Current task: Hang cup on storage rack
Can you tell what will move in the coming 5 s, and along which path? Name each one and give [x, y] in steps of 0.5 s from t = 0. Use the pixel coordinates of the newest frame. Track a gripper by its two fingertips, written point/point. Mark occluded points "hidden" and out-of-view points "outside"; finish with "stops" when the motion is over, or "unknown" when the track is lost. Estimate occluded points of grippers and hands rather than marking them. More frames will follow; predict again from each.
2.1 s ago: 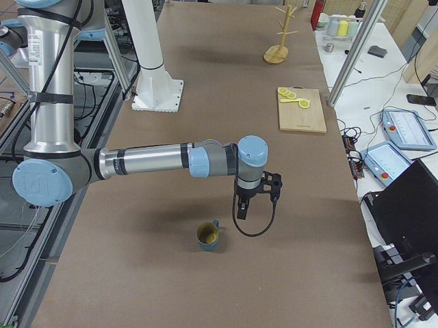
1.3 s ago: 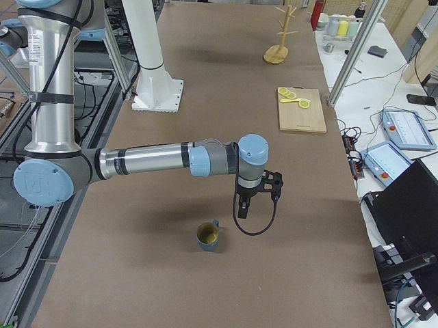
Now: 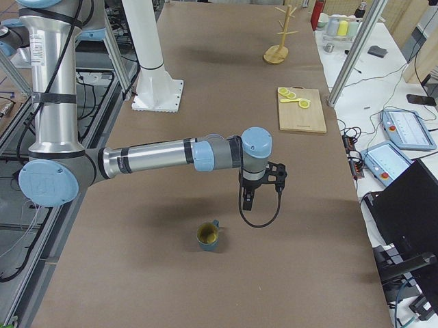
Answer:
blue mug with yellow interior: [208, 236] [208, 236] [208, 236] [208, 236] [208, 236] [208, 236] [210, 235] [215, 232] [220, 228] [261, 196] [287, 161]
robot's right gripper: [249, 184]/[247, 206] [245, 189]/[243, 212] [220, 207]/[216, 231] [206, 217]/[199, 241] [208, 229]/[201, 253] [208, 228]/[201, 252] [206, 231]/[199, 253] [205, 238]/[201, 250] [216, 235]/[216, 236] [258, 214]/[258, 215] [295, 160]/[296, 161]

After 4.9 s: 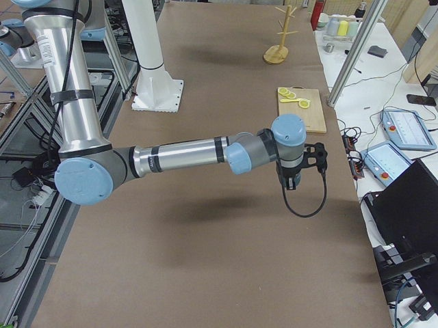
blue mug with yellow interior: [291, 174] [278, 129] [265, 96] [251, 93] [237, 90] [239, 91] stops
robot's left gripper: outside outside outside outside outside outside outside outside outside [261, 10]/[253, 13] [252, 42]/[245, 46]
robot's right gripper: [289, 180]/[289, 181] [290, 119]/[290, 119] [268, 95]/[269, 95] [250, 92]/[251, 92] [243, 89]/[243, 90] [241, 86]/[247, 88] [241, 76]/[253, 83] [249, 78]/[260, 88] [257, 101]/[266, 114] [268, 121]/[275, 136] [270, 123]/[274, 139]

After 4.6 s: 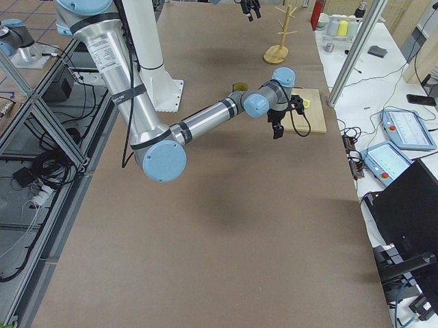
blue mug with yellow interior: [240, 94] [240, 94] [240, 94] [240, 94] [240, 94] [240, 94] [241, 93] [245, 92] [249, 92] [269, 68] [275, 43]
robot's left gripper: [260, 15]/[252, 18] [250, 45]/[243, 49] [236, 63]/[228, 68] [235, 75]/[227, 80] [235, 82]/[228, 86] [241, 81]/[235, 85] [245, 81]/[238, 85] [242, 86]/[236, 90] [242, 85]/[240, 86] [262, 62]/[260, 62] [270, 37]/[269, 35]
robot's right gripper: [269, 122]/[275, 137] [271, 122]/[274, 138] [273, 117]/[275, 133] [274, 114]/[276, 130] [274, 113]/[277, 128] [274, 112]/[276, 128] [273, 112]/[276, 128] [272, 113]/[275, 129] [272, 114]/[275, 130] [272, 112]/[275, 128] [271, 110]/[274, 125]

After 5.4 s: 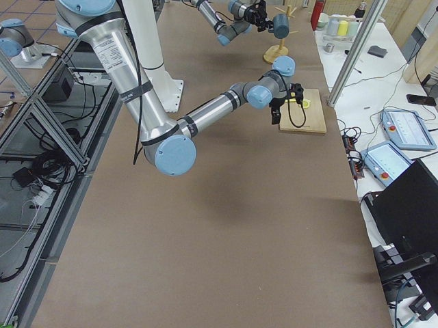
blue mug with yellow interior: [281, 26] [289, 21] [297, 16] [300, 15] [301, 15] [297, 16] [293, 17] [292, 19] stops
robot's left gripper: [271, 24]/[271, 21] [281, 14]/[281, 9] [289, 12]/[290, 8] [295, 10]/[295, 6] [294, 11]/[295, 7] [293, 13]/[293, 9] [287, 13]/[288, 10] [284, 14]/[285, 11] [283, 16]/[284, 10] [279, 19]/[283, 3] [273, 7]/outside

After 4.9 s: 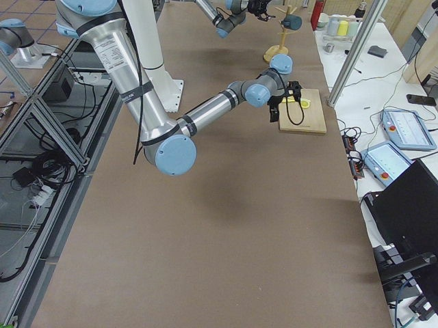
robot's left gripper: [276, 12]/outside outside outside outside outside outside outside outside outside outside outside
robot's right gripper: [269, 105]/[272, 121] [269, 106]/[271, 121] [268, 107]/[271, 123] [268, 110]/[271, 125] [268, 110]/[270, 126] [268, 110]/[270, 126] [267, 110]/[270, 125] [269, 111]/[271, 127] [278, 125]/[279, 143] [269, 168]/[273, 187] [254, 196]/[254, 218]

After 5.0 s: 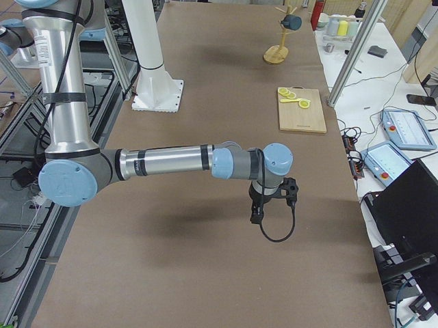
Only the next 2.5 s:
robot's right gripper: [254, 196]/[254, 218] [242, 203]/[239, 227] stops

